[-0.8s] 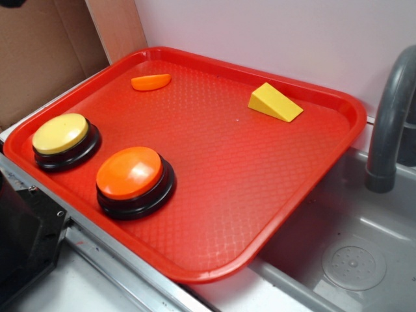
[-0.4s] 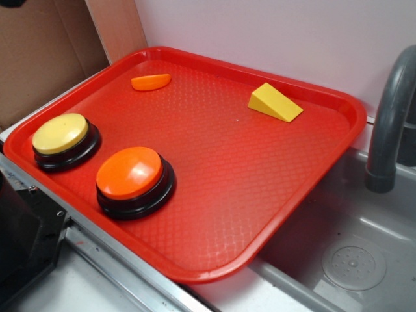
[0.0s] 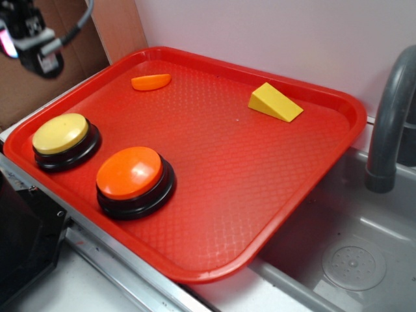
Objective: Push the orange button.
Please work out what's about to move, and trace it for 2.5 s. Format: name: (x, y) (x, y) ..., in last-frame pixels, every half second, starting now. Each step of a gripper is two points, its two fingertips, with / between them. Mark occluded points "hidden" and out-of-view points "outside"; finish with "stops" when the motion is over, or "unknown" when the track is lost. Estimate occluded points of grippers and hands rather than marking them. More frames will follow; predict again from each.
robot's right gripper: (33, 62)/(59, 80) (108, 151)/(131, 182) (131, 151)/(154, 182) (90, 74)/(113, 97) (97, 63)/(123, 86) (98, 52)/(125, 71)

